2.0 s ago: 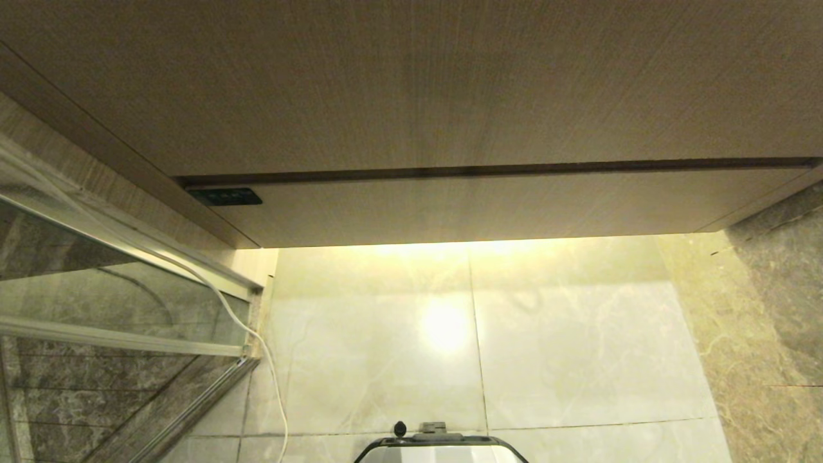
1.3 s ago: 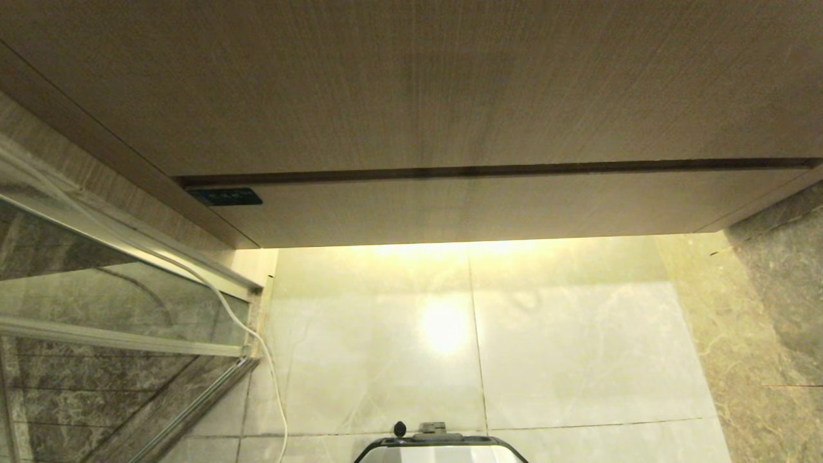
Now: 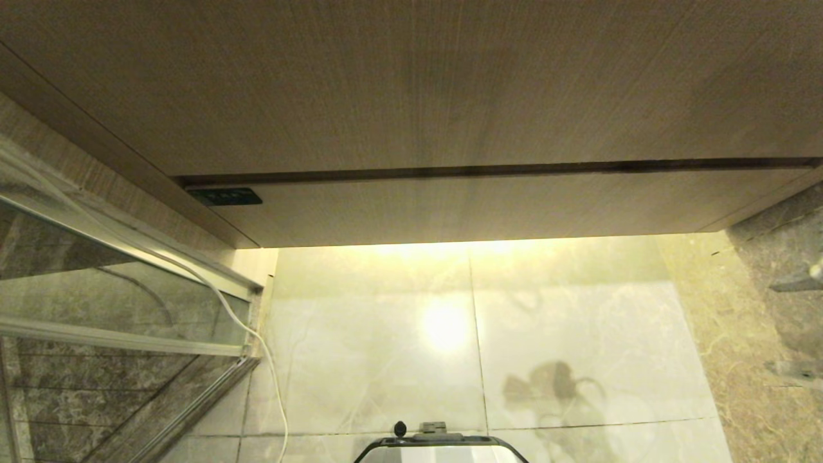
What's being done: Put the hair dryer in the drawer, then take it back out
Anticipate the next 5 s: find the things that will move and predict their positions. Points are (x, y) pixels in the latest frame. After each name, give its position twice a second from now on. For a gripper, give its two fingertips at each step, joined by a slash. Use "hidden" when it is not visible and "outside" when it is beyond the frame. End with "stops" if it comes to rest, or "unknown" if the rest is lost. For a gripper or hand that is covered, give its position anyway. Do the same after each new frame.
wooden drawer: (489, 205) (489, 205) (489, 205) (489, 205) (489, 205) (489, 205) (489, 220) (489, 226) (489, 233) (489, 241) (489, 251)
robot's right gripper: (766, 376)/(764, 295) (613, 300)/(618, 221) (563, 257)/(580, 186) (559, 259)/(572, 193) (551, 243)/(565, 178) (541, 242)/(555, 182) (589, 311)/(591, 249) (609, 315)/(615, 248) (620, 292)/(637, 217) (668, 279)/(691, 225) (771, 313)/(772, 311)

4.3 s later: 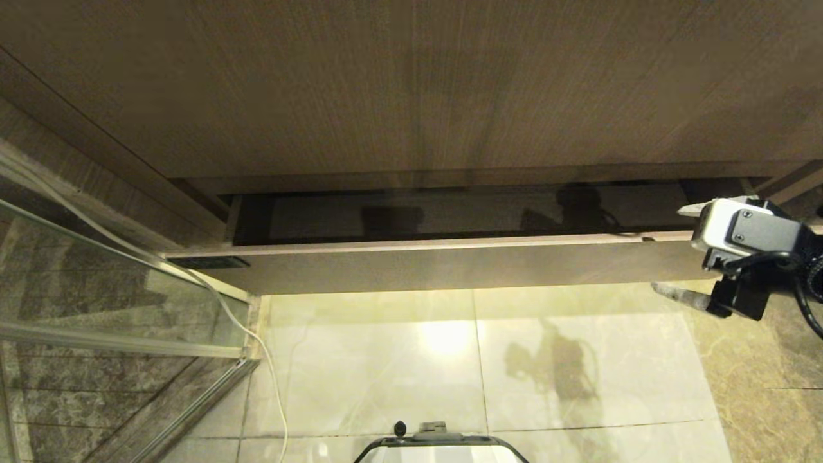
wooden drawer: (489, 238) (489, 248) (489, 258) (492, 278) (492, 298) (489, 317) (485, 325) (482, 331) (486, 357) (488, 386) (489, 393)
white hair dryer: hidden hidden hidden hidden (624, 3) (604, 37) (574, 87) (564, 110) (579, 155) (596, 207) (599, 218)
robot's right gripper: (649, 296)/(672, 222) (735, 291)/(750, 272) outside outside outside outside outside outside outside outside outside

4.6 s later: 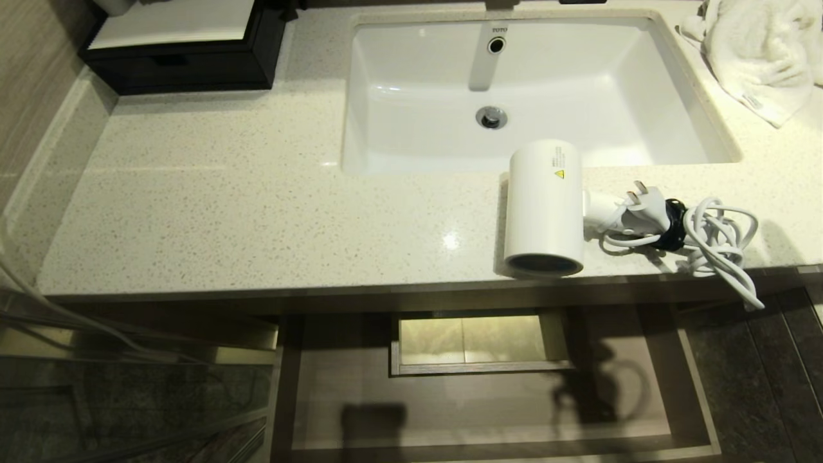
robot's right gripper: outside outside (754, 209)/(752, 131) (701, 194)/(691, 104) (735, 196)/(729, 96) (812, 260)/(784, 141) (781, 299)/(729, 174) (687, 280)/(651, 178) (643, 285)/(614, 197) (584, 254)/(577, 191) (587, 237)/(583, 206)

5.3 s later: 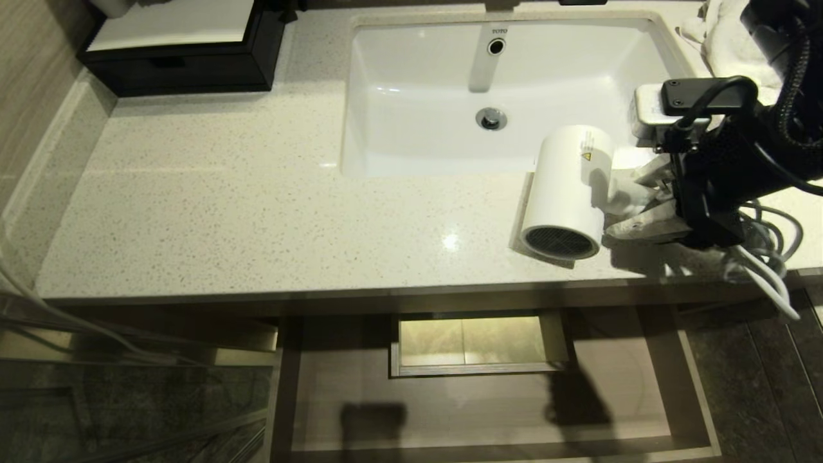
wooden drawer: (489, 394) (489, 394) (489, 394) (489, 394) (489, 394) (489, 389) (486, 363) (482, 330) (483, 313) (487, 306) (493, 300)
white hair dryer: (626, 208) (712, 201) (785, 197) (814, 223) (814, 267) (816, 260) (816, 266) (818, 277) (818, 299) (815, 311) (811, 309)
robot's right gripper: (605, 242)/(602, 209) (667, 252)/(666, 216) (778, 259)/(785, 222) outside outside outside outside outside outside outside outside

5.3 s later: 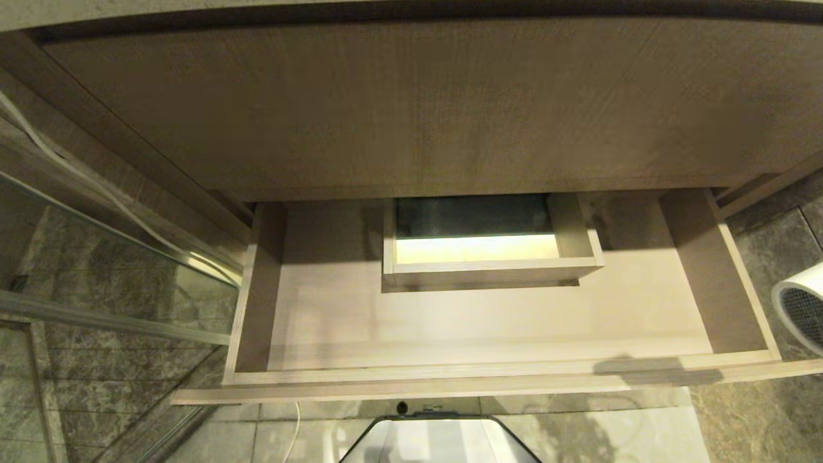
wooden drawer: (496, 296) (498, 298) (500, 303) (500, 306) (500, 306) (500, 306) (500, 306) (500, 306) (500, 306) (500, 303) (498, 264)
white hair dryer: (808, 306) (802, 291) (783, 276) (755, 264) (724, 255) (692, 246) (688, 250) (688, 250) (688, 250) (687, 247) (669, 213)
robot's right gripper: outside outside outside (737, 294)/(762, 285) (697, 267)/(720, 262) (664, 251)/(699, 242) (694, 272)/(747, 258) (765, 310)/(812, 295) outside outside (779, 346)/(781, 345)

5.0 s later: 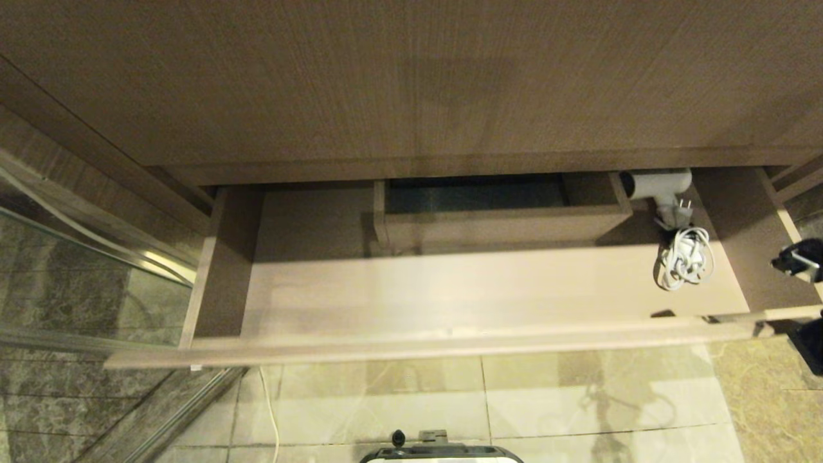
wooden drawer: (498, 264) (489, 208) (489, 202) stops
robot's right gripper: (779, 346)/(781, 345) (753, 286)/(755, 286) (795, 368)/(797, 367) (724, 345)/(725, 343) (717, 384)/(716, 357) (660, 290)/(675, 224) (575, 270)/(589, 197) (565, 253)/(578, 179) (554, 233)/(572, 160) (548, 235)/(565, 165) (542, 238)/(559, 170)

